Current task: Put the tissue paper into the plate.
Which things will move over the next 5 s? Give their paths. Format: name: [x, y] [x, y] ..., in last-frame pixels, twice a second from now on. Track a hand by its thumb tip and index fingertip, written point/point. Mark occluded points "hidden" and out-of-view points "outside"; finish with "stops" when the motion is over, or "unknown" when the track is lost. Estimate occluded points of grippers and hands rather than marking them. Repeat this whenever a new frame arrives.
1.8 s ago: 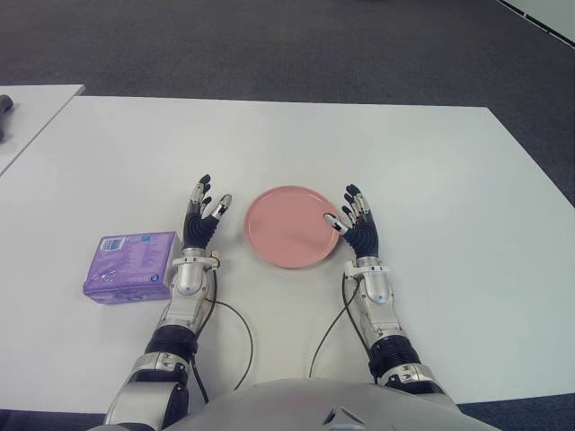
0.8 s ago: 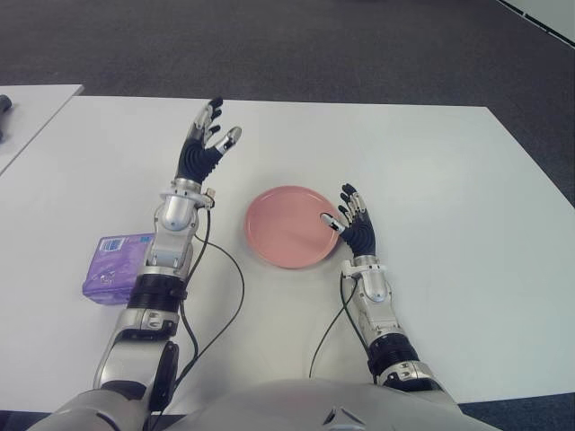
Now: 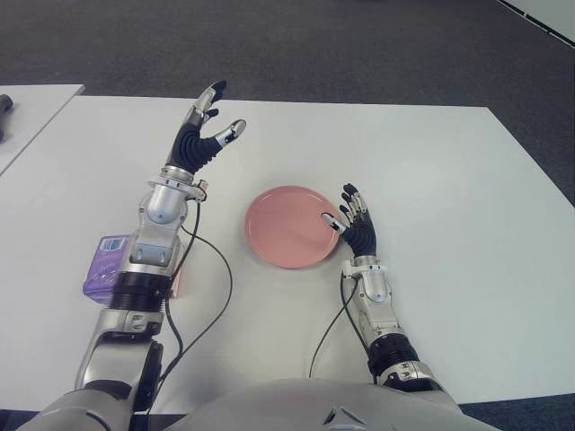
left robot hand: [243, 122]/[224, 84] [217, 136]/[210, 57] [177, 182]/[186, 113] [123, 216]/[134, 147] [119, 257]/[135, 187] [120, 287]/[138, 221] [129, 296]/[145, 235] [139, 288]/[151, 228] [148, 273]/[155, 214] [153, 261]/[157, 202] [156, 267]/[159, 209]
right robot hand: [323, 214]/[347, 186] [323, 214]/[346, 186] [319, 214]/[340, 184] [320, 211]/[341, 183] [319, 208]/[338, 181] stops

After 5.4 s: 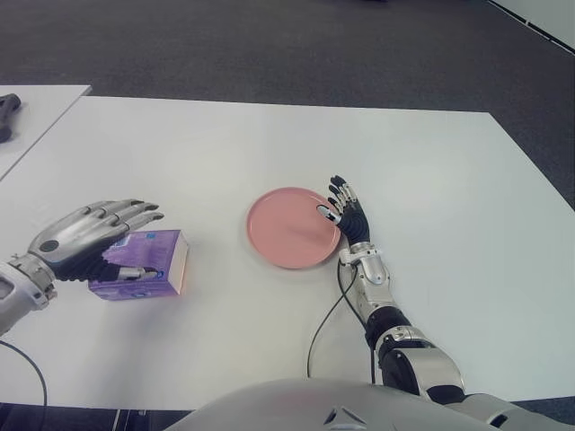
purple tissue pack: [136, 266] [136, 266] [136, 266] [136, 266] [139, 264] [140, 259] [142, 255] [143, 251] [145, 246] [146, 242] [158, 230]
left robot hand: [158, 272]/[162, 215] [157, 279]/[163, 223] [157, 285]/[165, 231] [159, 287]/[169, 234] [162, 289]/[172, 236] [164, 286]/[173, 232] [165, 281]/[173, 227] [165, 277]/[172, 224] [165, 273]/[171, 221] [164, 268]/[169, 217] [178, 251]/[177, 208]
right robot hand: [318, 207]/[335, 178] [319, 207]/[336, 177] [320, 207]/[336, 177] [323, 206]/[339, 177] [325, 206]/[341, 177] [327, 207]/[342, 177] stops

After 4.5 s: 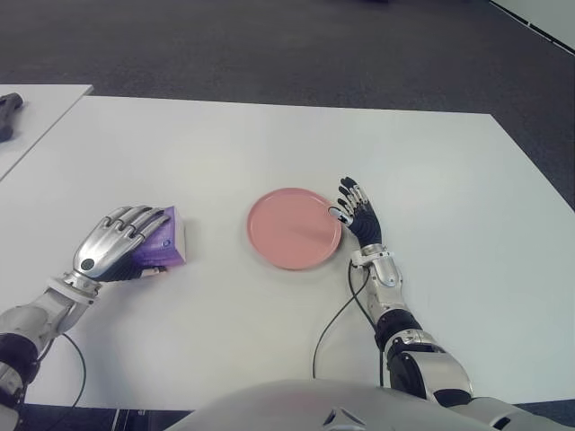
purple tissue pack: [146, 242] [158, 230] [169, 218] [183, 205] [203, 175] [243, 151] [285, 168] [295, 183] [306, 198] stops
left robot hand: [164, 268]/[169, 217] [178, 251]/[177, 208] [192, 234]/[185, 199] [208, 218]/[197, 187] [230, 189]/[217, 153] [269, 170]/[256, 125] [306, 190]/[300, 144] [315, 204]/[315, 162] [324, 218]/[329, 180] [325, 221]/[333, 184] [323, 222]/[332, 186]
right robot hand: [330, 208]/[345, 179] [330, 208]/[345, 178] [330, 208]/[346, 177] [331, 207]/[346, 177] [332, 207]/[346, 177] [332, 206]/[347, 177] [332, 207]/[347, 176] [330, 214]/[346, 176] [329, 220]/[345, 176] stops

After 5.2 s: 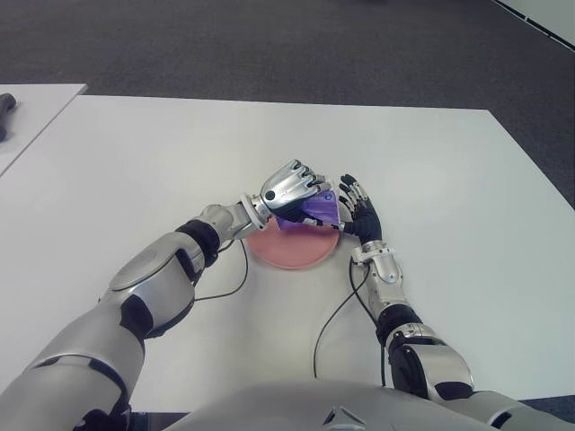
purple tissue pack: [305, 203] [296, 200] [283, 198] [273, 201] [270, 203] [270, 206] [270, 210] [269, 212] [274, 215] stops
left robot hand: [321, 223]/[330, 187] [312, 220]/[322, 185] [298, 220]/[309, 184] [287, 223]/[299, 188] [284, 227]/[297, 191] [288, 233]/[307, 188] [294, 236]/[312, 186] [295, 235]/[310, 185] [300, 230]/[315, 179] [299, 207]/[309, 146] [295, 180]/[301, 107]
right robot hand: [324, 224]/[344, 176] [323, 222]/[344, 176] [324, 216]/[345, 176] [328, 210]/[347, 176] [331, 207]/[348, 176] stops

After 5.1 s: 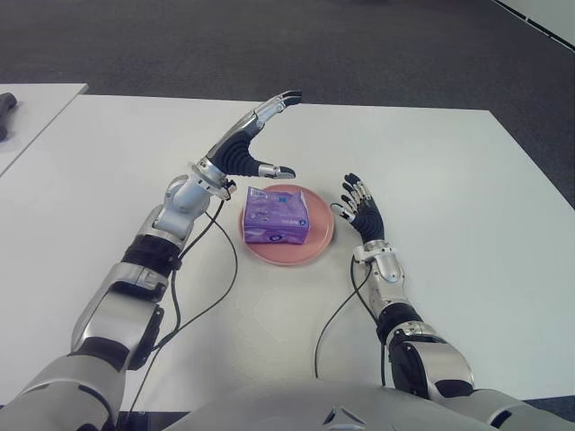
left robot hand: [294, 174]/[299, 99] [274, 162]/[266, 101] [254, 149]/[233, 103] [240, 145]/[208, 110] [250, 173]/[217, 140] [254, 186]/[222, 154] [256, 193]/[225, 165] [255, 200]/[226, 173] [251, 198]/[225, 174] stops

